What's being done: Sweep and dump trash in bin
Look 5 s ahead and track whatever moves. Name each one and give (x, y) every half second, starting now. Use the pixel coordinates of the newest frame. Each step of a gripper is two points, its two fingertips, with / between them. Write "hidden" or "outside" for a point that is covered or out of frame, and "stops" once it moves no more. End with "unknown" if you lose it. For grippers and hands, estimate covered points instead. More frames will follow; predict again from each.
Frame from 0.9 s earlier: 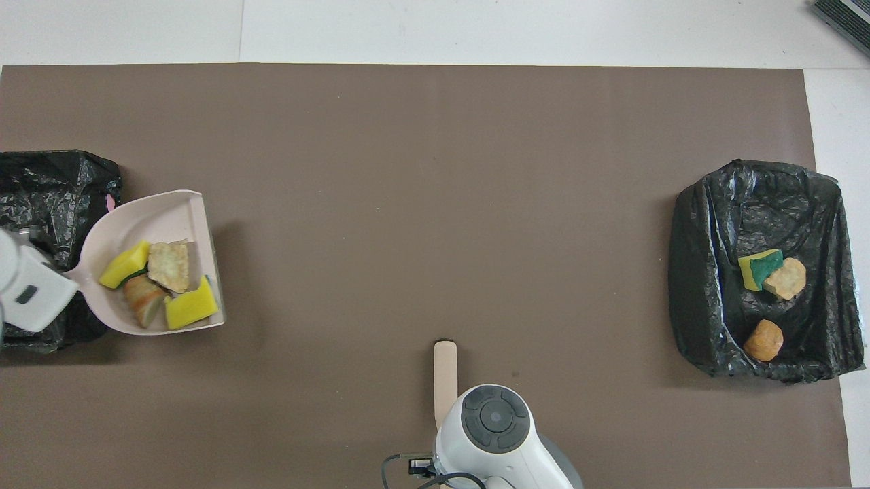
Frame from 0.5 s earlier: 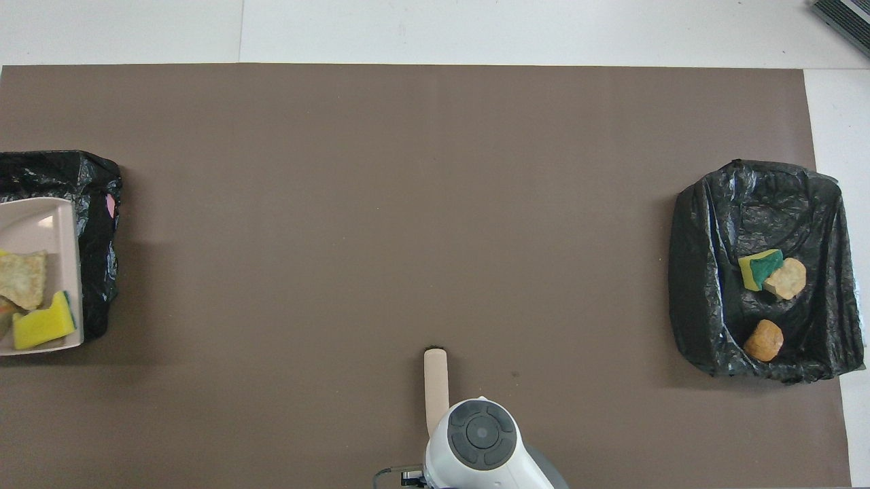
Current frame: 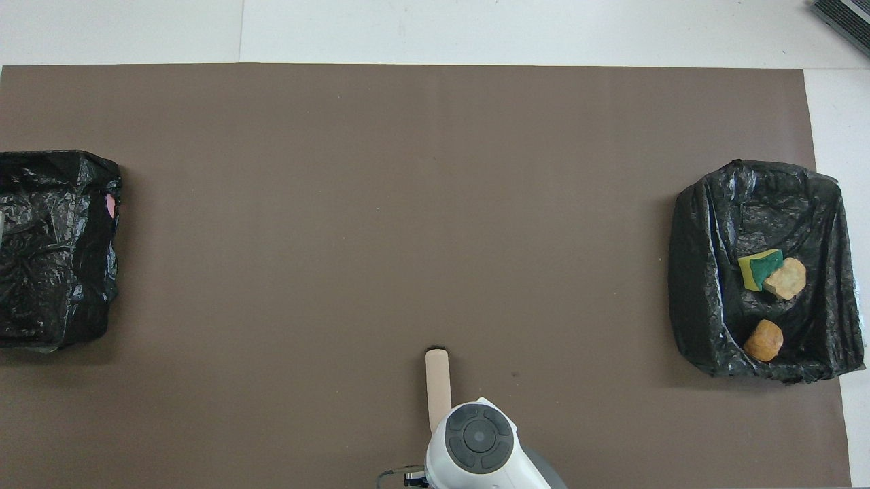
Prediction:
pale pink dustpan: hidden hidden hidden (5, 236) (97, 205) (220, 185) (320, 169) (389, 166) (419, 180) (423, 184) (426, 187)
robot's left gripper: outside outside outside outside outside (173, 241)/(155, 231) (320, 227)/(301, 225) (402, 224)/(384, 225) (432, 232)/(415, 233) (439, 232)/(422, 233) (445, 233)/(410, 236)
robot's right gripper: (451, 481)/(436, 482) (450, 473)/(435, 473) (461, 464)/(410, 468) (454, 408)/(399, 411) (539, 307)/(481, 305) (702, 246)/(637, 241) (853, 248)/(775, 246) stops

